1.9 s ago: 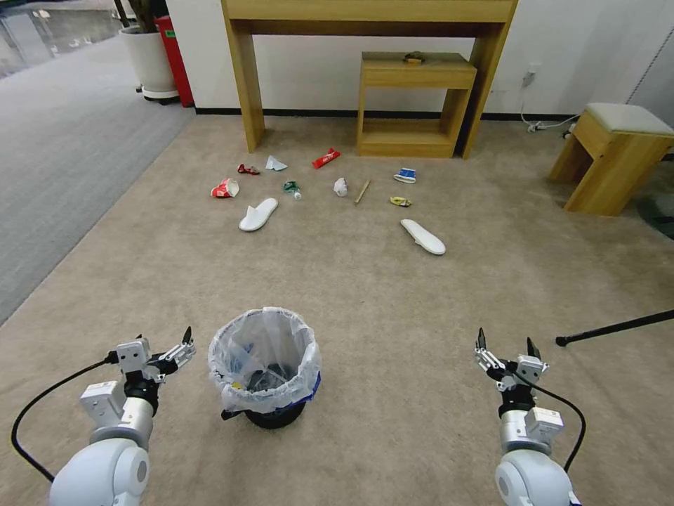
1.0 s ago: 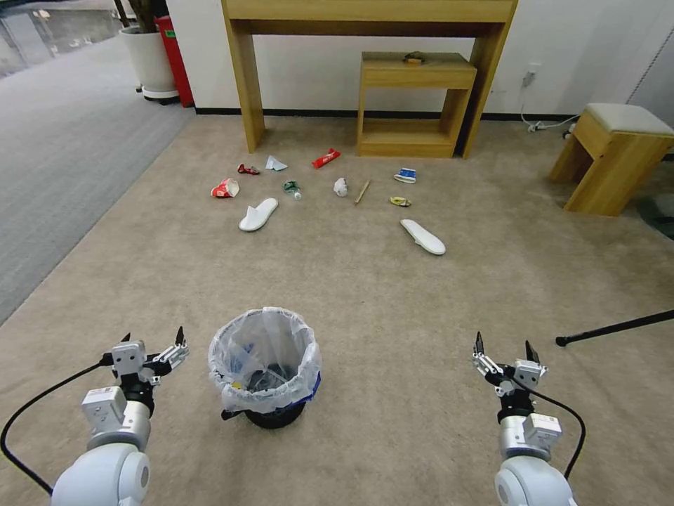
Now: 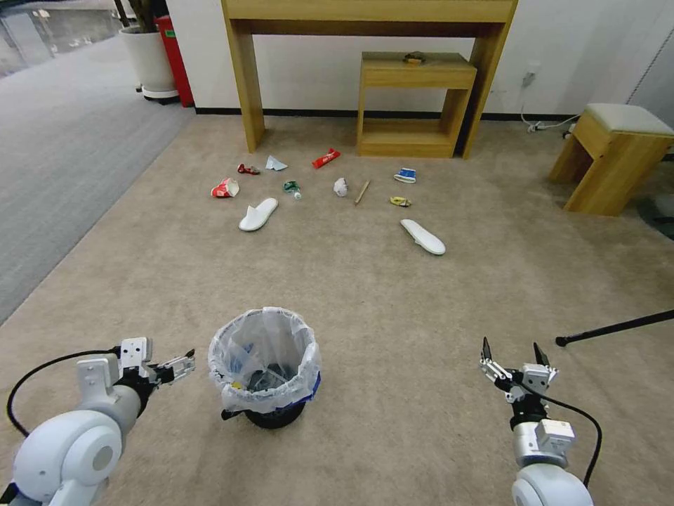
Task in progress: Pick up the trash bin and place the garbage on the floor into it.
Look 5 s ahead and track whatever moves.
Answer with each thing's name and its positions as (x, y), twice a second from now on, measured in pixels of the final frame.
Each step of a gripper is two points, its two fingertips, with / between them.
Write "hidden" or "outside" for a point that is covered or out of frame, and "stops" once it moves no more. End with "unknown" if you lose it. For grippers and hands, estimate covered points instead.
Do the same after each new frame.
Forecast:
black trash bin with plastic liner: (265, 367) (265, 367) (265, 367) (268, 367) (268, 366) (268, 366) (270, 377) (271, 369) (270, 347) (264, 335) (259, 335)
robot's left gripper: (148, 358)/(197, 352) (184, 382)/(231, 378) (205, 367)/(248, 366) (215, 359)/(256, 365) (216, 352)/(253, 357) (217, 359)/(249, 365) (229, 363)/(239, 365) (232, 357)/(235, 358) (234, 330)/(234, 330) (224, 322)/(224, 322) (217, 325)/(217, 325)
robot's right gripper: (535, 346)/(485, 340) (539, 354)/(487, 352) (538, 371)/(487, 371) (540, 375)/(489, 375) (533, 380)/(483, 381) (525, 383)/(477, 385) (526, 385)/(477, 387) (523, 385)/(475, 387) (530, 377)/(481, 375) (546, 371)/(494, 367) (552, 366)/(498, 361)

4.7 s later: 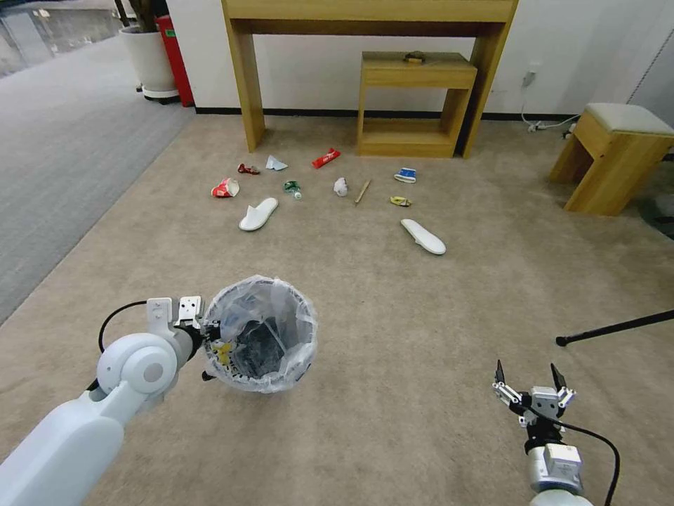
white slipper: (258, 215) (267, 215) (277, 215) (306, 215) (326, 215) (337, 215) (348, 215) (354, 219) (354, 231) (356, 234) (362, 234)
robot's left gripper: (221, 323)/(221, 323) (216, 325)/(216, 325) (215, 325)/(215, 325) (213, 325)/(213, 325) (212, 325)/(212, 325) (210, 326)/(210, 326) (210, 326)/(210, 326) stops

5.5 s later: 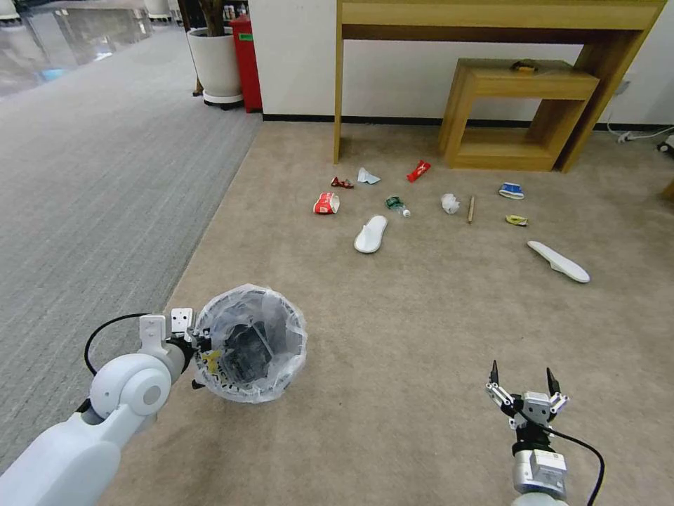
white slipper: (371, 235) (380, 235) (383, 244) (385, 252) (389, 264) (394, 289) (399, 313) (401, 323) stops
robot's left gripper: (208, 331)/(209, 331) (207, 331)/(207, 331) (206, 332)/(206, 332) (206, 334)/(207, 334) (207, 335)/(208, 335) (207, 334)/(207, 334) (206, 333)/(206, 333) (193, 324)/(194, 324) (197, 327)/(197, 327) (199, 328)/(199, 328) (202, 331)/(202, 331)
robot's right gripper: (548, 371)/(495, 363) (547, 371)/(494, 363) (547, 373)/(494, 365) (547, 375)/(495, 367) (547, 375)/(495, 367) (546, 374)/(494, 366) (545, 374)/(493, 366) (547, 378)/(494, 371) (543, 377)/(491, 369) (543, 378)/(490, 370) (532, 374)/(483, 367)

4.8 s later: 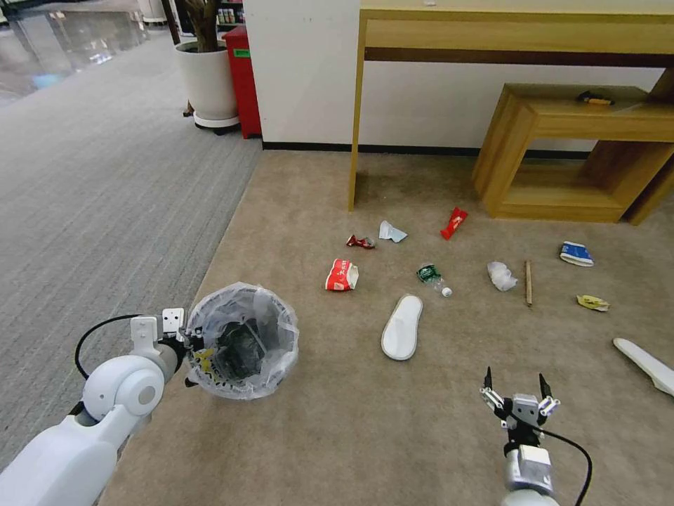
black trash bin with plastic liner: (242, 340) (244, 348) (247, 351) (249, 355) (249, 357) (251, 357) (255, 355) (258, 352) (258, 350) stops
white slipper: (402, 328) (402, 328) (402, 328) (402, 328) (402, 328) (402, 328) (402, 327) (404, 326) (407, 322) (411, 318) (411, 305)
robot's left gripper: (200, 330)/(201, 330) (202, 336)/(202, 336) (205, 340)/(205, 340) (206, 344)/(206, 344) (207, 347)/(207, 347) (209, 345)/(209, 345) (213, 342)/(213, 342) stops
robot's right gripper: (541, 377)/(489, 370) (518, 375)/(472, 369) (473, 340)/(434, 337) (434, 341)/(399, 340) (431, 333)/(397, 334) (422, 330)/(389, 333) (424, 336)/(393, 339) (425, 339)/(399, 341) (418, 341)/(409, 342) (417, 341)/(417, 341) (414, 323)/(414, 323)

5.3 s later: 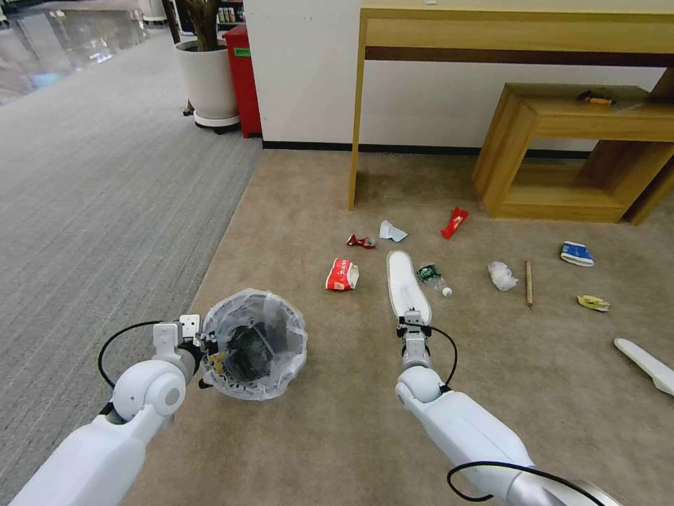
black trash bin with plastic liner: (254, 345) (250, 336) (251, 337) (252, 338) (254, 333) (259, 330) (260, 331) (261, 332) (263, 335) (264, 342) (262, 327)
white slipper: (408, 291) (400, 258) (351, 221) (284, 234) (251, 257) (247, 287) (250, 295) (253, 303) (254, 310) stops
robot's left gripper: (214, 334)/(214, 334) (209, 325)/(209, 325) (212, 326)/(212, 326) (212, 327)/(212, 327) (217, 322)/(217, 322) (220, 319)/(220, 319) (221, 319)/(221, 319) (220, 322)/(221, 322) (223, 328)/(223, 328) (226, 336)/(227, 336) (221, 321)/(221, 321)
robot's right gripper: (412, 307)/(412, 307) (405, 276)/(405, 276) (357, 246)/(357, 246) (289, 257)/(289, 257) (265, 289)/(265, 289) (263, 315)/(263, 315) (273, 321)/(262, 326) (291, 319)/(257, 336) (302, 312)/(262, 329) (291, 293)/(248, 307) (297, 307)/(256, 321)

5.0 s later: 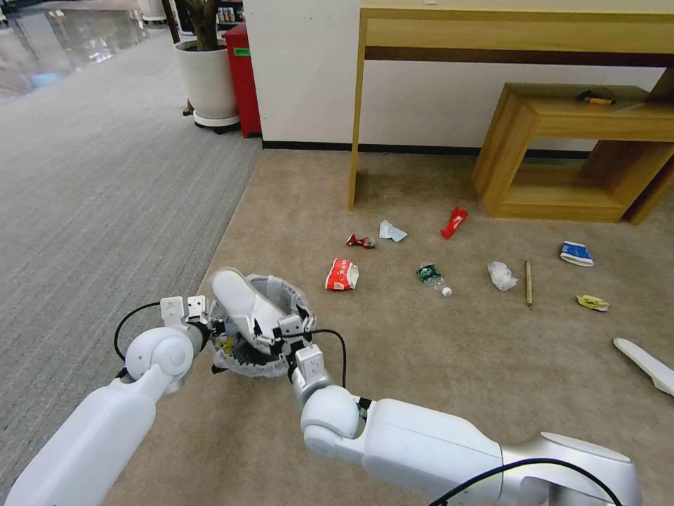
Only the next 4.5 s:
black trash bin with plastic liner: (262, 327) (261, 329) (259, 332) (260, 336) (261, 338) (261, 340) (260, 342) (261, 344) stops
white slipper: (251, 311) (251, 326) (252, 342) (252, 344) (253, 345) (253, 346) (253, 347) stops
robot's left gripper: (221, 321)/(221, 321) (222, 326)/(222, 326) (219, 331)/(219, 331) (222, 334)/(222, 334) (221, 331)/(221, 331) (217, 334)/(218, 334) (219, 335)/(219, 335) (220, 336)/(220, 336) stops
robot's right gripper: (297, 307)/(256, 321) (315, 292)/(273, 302) (380, 275)/(340, 276) (466, 296)/(424, 294) (515, 342)/(469, 335) (508, 350)/(462, 344) (495, 349)/(451, 346) (490, 348)/(446, 346) (485, 348)/(441, 346) (479, 345)/(436, 344)

